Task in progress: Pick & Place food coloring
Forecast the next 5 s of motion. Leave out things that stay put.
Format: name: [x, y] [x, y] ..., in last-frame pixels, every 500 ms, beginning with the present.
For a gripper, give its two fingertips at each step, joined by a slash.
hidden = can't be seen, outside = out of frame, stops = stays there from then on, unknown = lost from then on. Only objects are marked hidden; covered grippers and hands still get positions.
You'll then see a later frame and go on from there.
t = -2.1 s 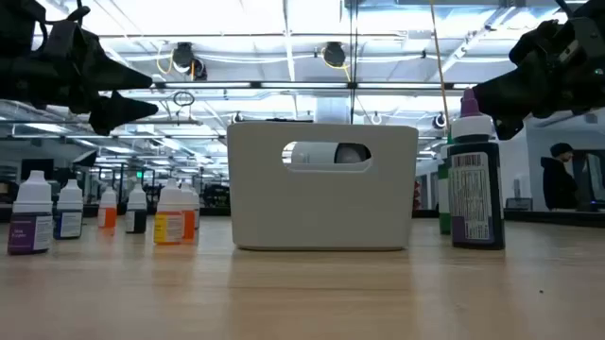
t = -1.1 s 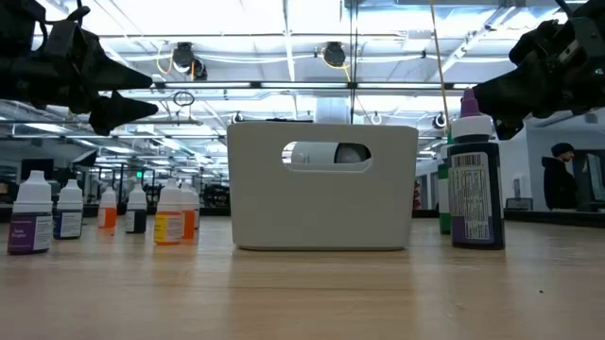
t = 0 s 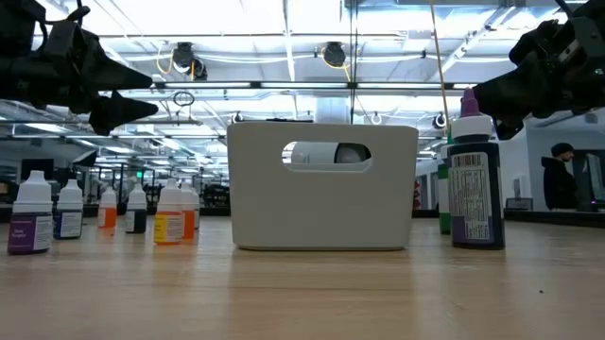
robot's left gripper: [161, 108]/[155, 82] [161, 108]/[155, 82] [161, 108]/[155, 82] [161, 108]/[156, 85] [161, 102]/[157, 82] [160, 110]/[159, 91] [170, 109]/[173, 94] [189, 154]/[196, 150] [166, 186]/[175, 186] [166, 203]/[178, 205] [171, 207]/[183, 209]
robot's right gripper: [469, 112]/[465, 118] [469, 112]/[465, 118] [469, 112]/[465, 118] [469, 112]/[465, 118] [469, 112]/[465, 118] [469, 110]/[465, 117] [462, 115]/[459, 121] [458, 92]/[456, 97] [458, 86]/[456, 91] stops

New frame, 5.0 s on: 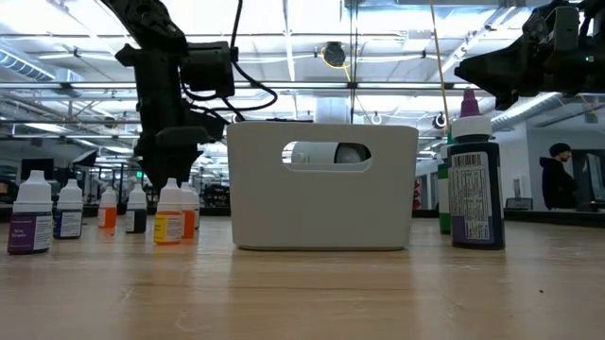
small red food coloring bottle: hidden hidden hidden hidden hidden [209, 128] [242, 122] [298, 129] [335, 149] hidden hidden
robot's left gripper: [171, 207]/[183, 209] [175, 209]/[186, 212] [175, 208]/[183, 210] [174, 209]/[180, 210] [175, 209]/[179, 210] [196, 164]/[196, 164] [256, 88]/[256, 85] [322, 114]/[321, 112] [350, 165]/[350, 164] [363, 190]/[364, 190] [369, 200]/[370, 200]

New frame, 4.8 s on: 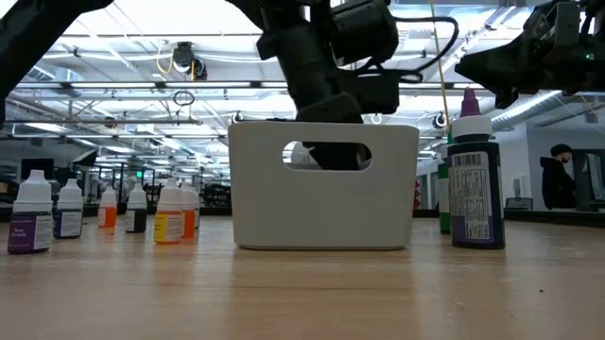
robot's left gripper: [365, 198]/[365, 199] [363, 201]/[365, 202] [358, 182]/[360, 180] [239, 135]/[237, 134] [201, 175]/[196, 172] [196, 183]/[192, 181] [197, 201]/[194, 202] [200, 208]/[196, 209] stops
robot's right gripper: [458, 79]/[456, 84] [458, 79]/[456, 85] [458, 79]/[456, 85] [458, 79]/[456, 85] [461, 97]/[459, 102] [461, 105]/[459, 109] [460, 98]/[458, 102] stops

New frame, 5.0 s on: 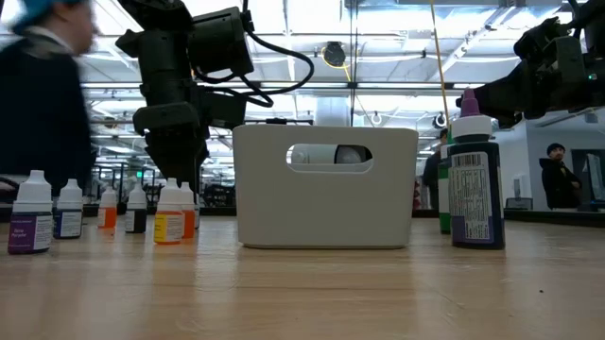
small dark food coloring bottle: [192, 209] [191, 208] [243, 146] [296, 111] hidden hidden hidden hidden hidden hidden hidden
robot's left gripper: [200, 208]/[197, 208] [196, 209]/[195, 208] [228, 127]/[226, 125] [305, 103]/[302, 102] [338, 171]/[335, 172] [332, 196]/[331, 197] [333, 201]/[331, 202] [335, 196]/[329, 199] [291, 152]/[284, 150] [179, 135]/[178, 131] [136, 160]/[139, 158]

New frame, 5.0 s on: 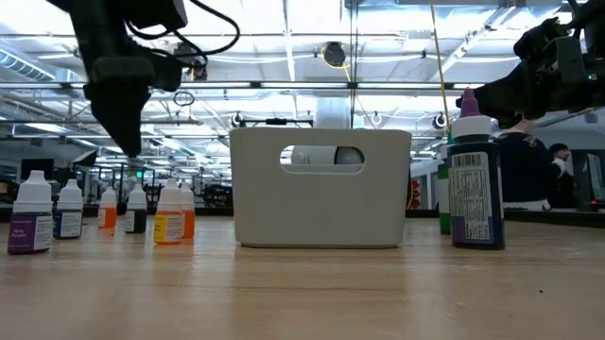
small orange food coloring bottle: [108, 208] [108, 208] [108, 208] [108, 208] [108, 208] [108, 208] [108, 208] [108, 207] [146, 164] [236, 100] [285, 101]
robot's left gripper: [136, 160]/[139, 158] [107, 195]/[104, 197] [117, 194]/[116, 197] [115, 204]/[113, 208] [115, 205]/[113, 210] [115, 206]/[113, 211] [113, 207]/[110, 212] [112, 208]/[111, 210] [143, 178]/[141, 178] [259, 63]/[258, 59] [296, 146]/[294, 145]

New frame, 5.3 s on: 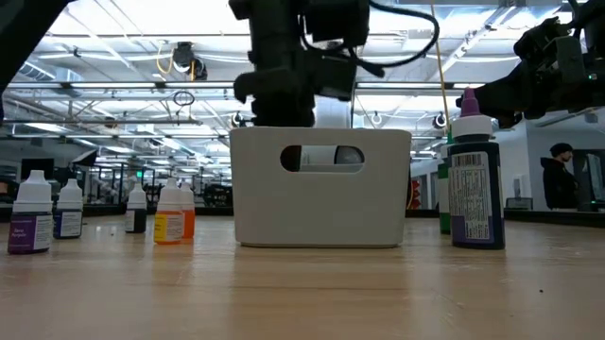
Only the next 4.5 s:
robot's left gripper: [291, 179]/[289, 179] [287, 204]/[286, 205] [287, 205]/[283, 207] [298, 148]/[295, 142] [132, 142]/[139, 140] [58, 180]/[84, 183] [16, 196]/[47, 201] [20, 209]/[52, 213] [11, 209]/[43, 214] [16, 210]/[36, 213]

